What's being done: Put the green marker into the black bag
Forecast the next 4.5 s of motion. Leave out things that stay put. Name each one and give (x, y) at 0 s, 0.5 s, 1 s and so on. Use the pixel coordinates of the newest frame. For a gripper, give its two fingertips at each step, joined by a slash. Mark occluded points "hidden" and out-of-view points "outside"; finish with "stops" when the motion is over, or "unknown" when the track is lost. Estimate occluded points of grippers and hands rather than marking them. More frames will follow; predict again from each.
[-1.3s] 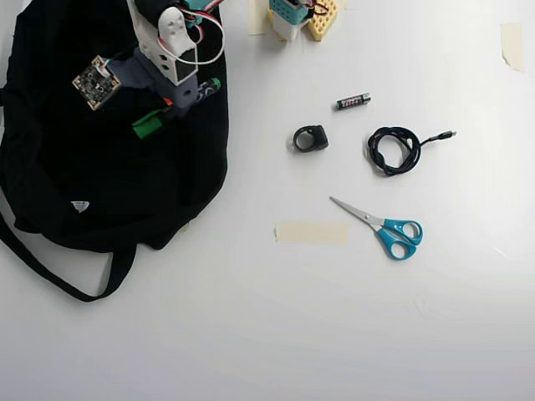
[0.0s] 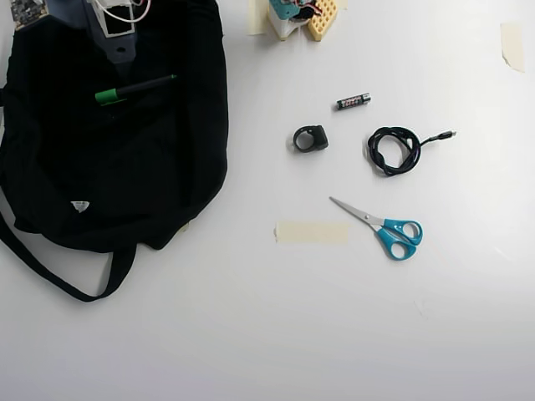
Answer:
gripper: (116, 82)/(91, 70) (249, 114)/(249, 114) (303, 111)/(303, 111) (310, 121)/(310, 121) (304, 127)/(304, 127) (302, 125)/(302, 125) (299, 116)/(299, 116) (307, 98)/(307, 98) stops

